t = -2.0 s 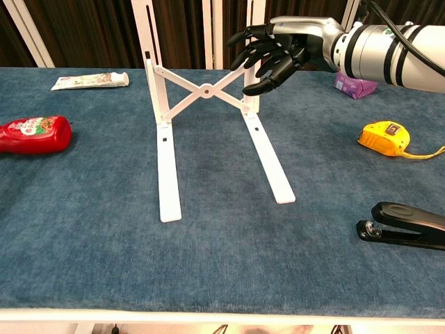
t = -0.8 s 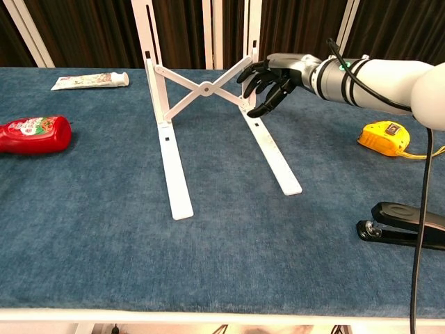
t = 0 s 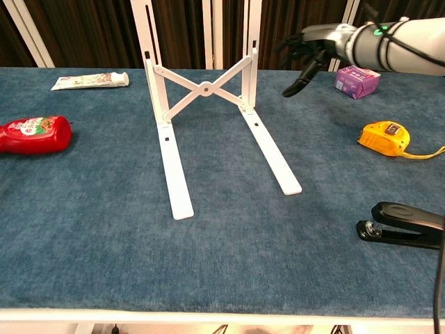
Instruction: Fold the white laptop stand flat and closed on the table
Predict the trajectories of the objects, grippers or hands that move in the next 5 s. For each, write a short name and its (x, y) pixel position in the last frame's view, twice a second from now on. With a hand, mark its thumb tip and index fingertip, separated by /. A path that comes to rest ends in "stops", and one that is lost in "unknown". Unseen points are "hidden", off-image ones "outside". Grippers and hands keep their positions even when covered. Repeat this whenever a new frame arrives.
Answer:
white laptop stand: (210, 103) (196, 109) (200, 134) (204, 148) (203, 145) (199, 127) (199, 117) (199, 117) (199, 117) (199, 117) (209, 160)
left robot hand: outside outside outside outside outside (51, 149)/(75, 70) (100, 159)/(123, 89) (127, 173)/(150, 105) (136, 167)/(153, 108) (73, 156)/(99, 88) (0, 143)/(8, 72)
right robot hand: (283, 95)/(274, 51) (232, 99)/(236, 58) (238, 99)/(232, 67) (267, 108)/(250, 77) (272, 110)/(254, 60) (242, 68)/(239, 20) (232, 31)/(237, 11) (229, 29)/(236, 11) (229, 35)/(235, 16) (241, 59)/(245, 19) (302, 131)/(275, 76)

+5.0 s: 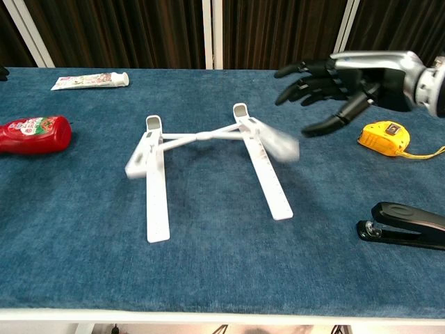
white laptop stand: (209, 160) (211, 169) (211, 169) (211, 169) (211, 169) (205, 165) (204, 161) (205, 167) (204, 169) (204, 169) (199, 167)
left robot hand: (0, 143)/(8, 72) (49, 145)/(81, 77) (115, 151)/(147, 89) (129, 151)/(157, 94) (140, 146)/(164, 102) (147, 149)/(174, 107) (154, 159)/(188, 116) (153, 165)/(184, 117) (98, 158)/(123, 88) (50, 161)/(69, 80) (28, 165)/(43, 84)
right robot hand: (302, 131)/(275, 76) (325, 154)/(274, 84) (305, 168)/(285, 138) (302, 180)/(289, 156) (288, 184)/(276, 161) (273, 186)/(261, 164) (257, 185)/(247, 163) (248, 186)/(229, 159) (248, 196)/(187, 147) (246, 198)/(165, 157) (235, 201)/(150, 174)

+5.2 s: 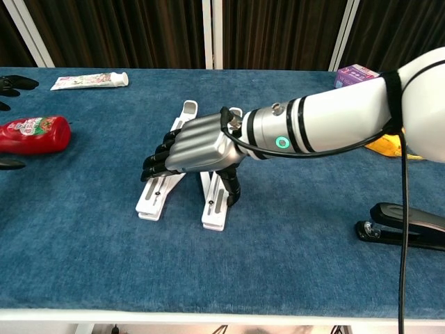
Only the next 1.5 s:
right robot hand: (229, 204)/(142, 180) (211, 197)/(145, 177) (220, 177)/(169, 144) (249, 161)/(183, 97)

